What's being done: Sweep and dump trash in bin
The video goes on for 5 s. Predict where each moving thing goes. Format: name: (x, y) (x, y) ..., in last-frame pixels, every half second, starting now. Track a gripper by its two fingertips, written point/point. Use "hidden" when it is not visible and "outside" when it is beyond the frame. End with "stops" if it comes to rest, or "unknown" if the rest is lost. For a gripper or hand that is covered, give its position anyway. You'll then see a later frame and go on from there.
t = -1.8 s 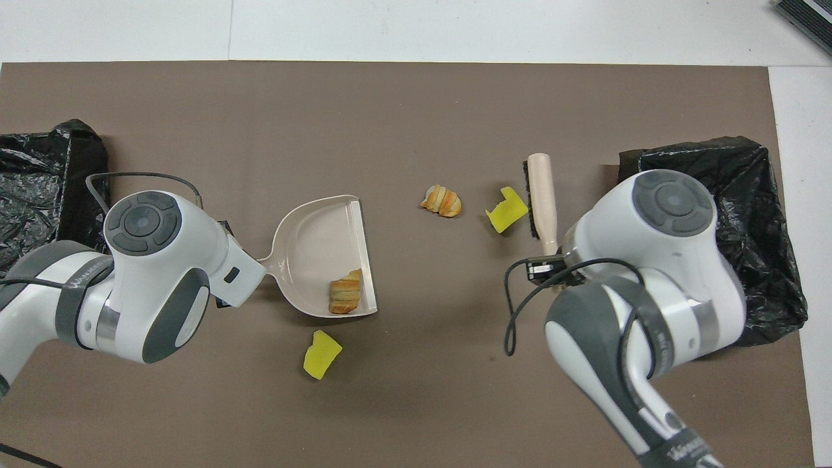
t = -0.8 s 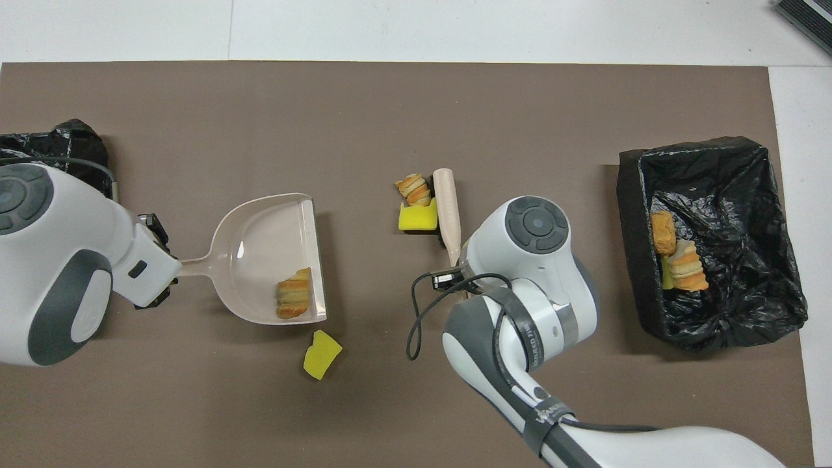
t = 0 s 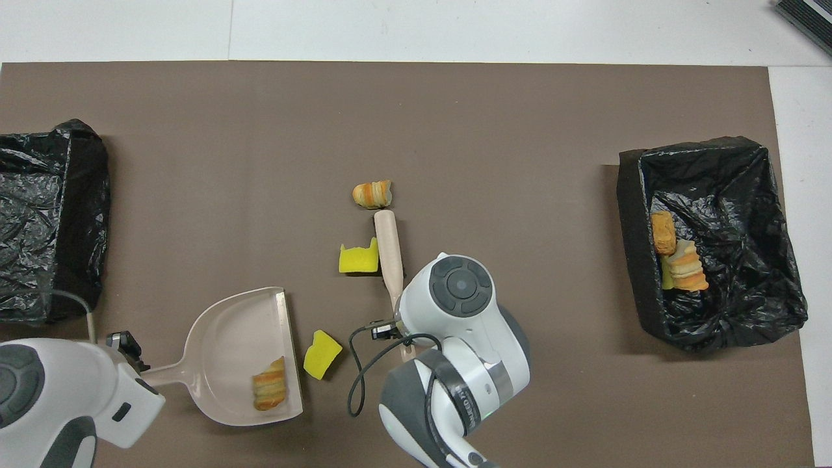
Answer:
beige dustpan: (231, 360) (264, 358) (288, 341) (290, 308) (285, 273) (287, 246) (289, 236) stops
beige hand brush: (395, 279) (378, 319) (351, 358) (355, 343) (393, 284) (427, 224) (434, 191) (409, 211) (389, 238) (355, 275) (359, 276)
striped croissant piece: (269, 385) (305, 377) (310, 368) (299, 344) (299, 309) (302, 282) (304, 272) (299, 271) stops
striped croissant piece: (372, 195) (372, 195) (372, 195) (372, 195) (372, 195) (372, 195) (372, 195) (366, 200) (353, 210) (327, 225) (320, 223)
notched yellow sponge piece: (359, 257) (336, 283) (313, 294) (306, 272) (307, 233) (307, 206) (308, 195) (306, 196) (311, 196) (296, 199) (299, 199)
yellow sponge piece: (321, 354) (334, 342) (318, 337) (306, 315) (313, 276) (315, 249) (317, 238) (314, 238) (319, 237) (304, 238) (291, 236)
robot's left gripper: (141, 386)/(140, 367) (189, 420)/(183, 403) (221, 383)/(214, 367) (214, 342)/(210, 326) (208, 310)/(203, 294) (212, 279)/(207, 263) (214, 273)/(209, 257) (203, 262)/(199, 246) (215, 262)/(211, 246) (217, 261)/(213, 245) (218, 254)/(216, 238)
robot's right gripper: (409, 330)/(396, 332) (402, 375)/(389, 379) (373, 413)/(360, 418) (365, 411)/(351, 416) (402, 348)/(389, 351) (448, 267)/(435, 269) (447, 239)/(435, 241) (423, 255)/(411, 258) (414, 274)/(401, 277) (371, 330)/(357, 333) (368, 330)/(355, 333)

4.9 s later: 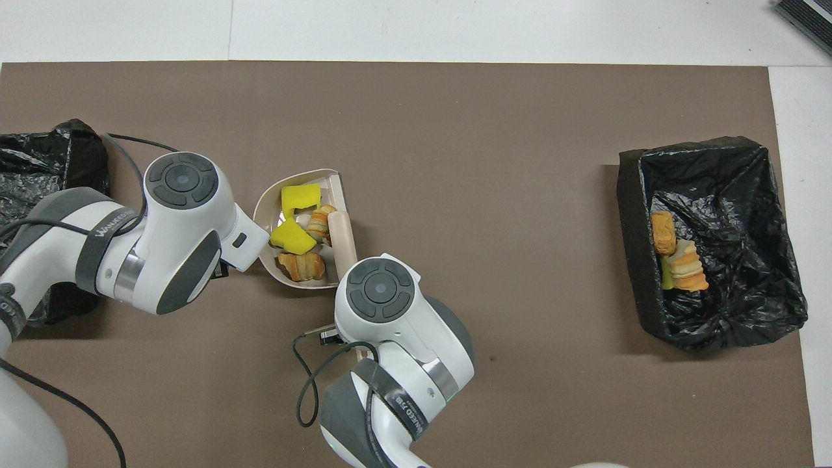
beige dustpan: (294, 234) (284, 230) (256, 212) (181, 197) (95, 205) (11, 219) hidden hidden hidden hidden (49, 203)
beige hand brush: (350, 279) (436, 248) (496, 259) (448, 321) (411, 357) (383, 382) stops
striped croissant piece: (302, 266) (289, 264) (261, 249) (185, 237) hidden hidden hidden (4, 226) (5, 230) (5, 230) hidden
striped croissant piece: (321, 224) (313, 222) (285, 204) (215, 190) (115, 197) (15, 210) (21, 213) (30, 210) (31, 209) (31, 209) hidden
notched yellow sponge piece: (300, 199) (291, 197) (263, 177) (193, 159) (99, 163) (6, 172) hidden hidden hidden hidden hidden
yellow sponge piece: (293, 237) (281, 234) (252, 216) (179, 201) hidden hidden hidden hidden hidden hidden hidden
robot's left gripper: (219, 254)/(216, 238) (211, 251)/(209, 235) (172, 232)/(170, 216) (88, 213)/(88, 196) outside outside outside outside outside outside outside
robot's right gripper: (367, 333)/(353, 335) (439, 305)/(425, 305) (512, 317)/(497, 316) (461, 380)/(446, 381) (414, 436)/(399, 438) (398, 440)/(385, 442) (406, 421)/(364, 424) (468, 343)/(414, 335) (579, 272)/(517, 261) (653, 230)/(583, 223) (660, 211)/(590, 203)

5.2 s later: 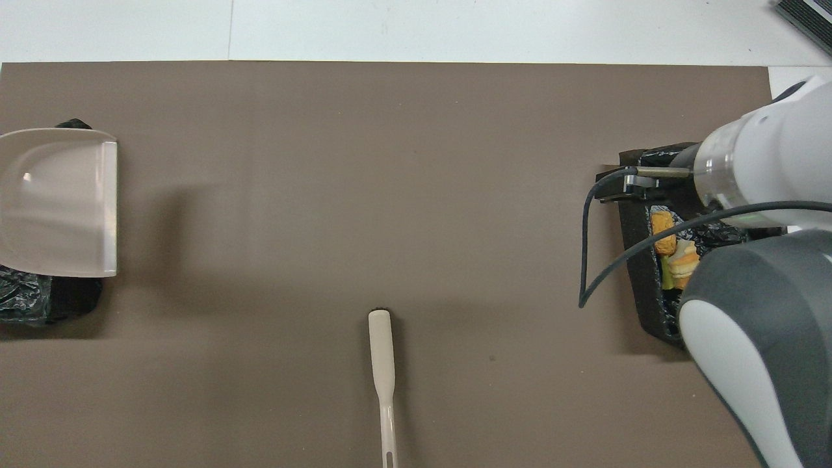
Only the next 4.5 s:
beige dustpan: (49, 203) (173, 186) (266, 176) (349, 179) (378, 187) stops
robot's left gripper: outside (83, 228)/(76, 210) (221, 246)/(206, 237) (331, 250)/(314, 248) (392, 252)/(375, 252) (357, 200)/(306, 207) (229, 170)/(175, 172) (128, 191)/(63, 185) (108, 215)/(36, 208) (106, 213)/(35, 206)
robot's right gripper: (678, 201)/(606, 194) (732, 204)/(656, 200) (741, 215)/(664, 212) (755, 217)/(679, 211) (789, 217)/(713, 205) stops

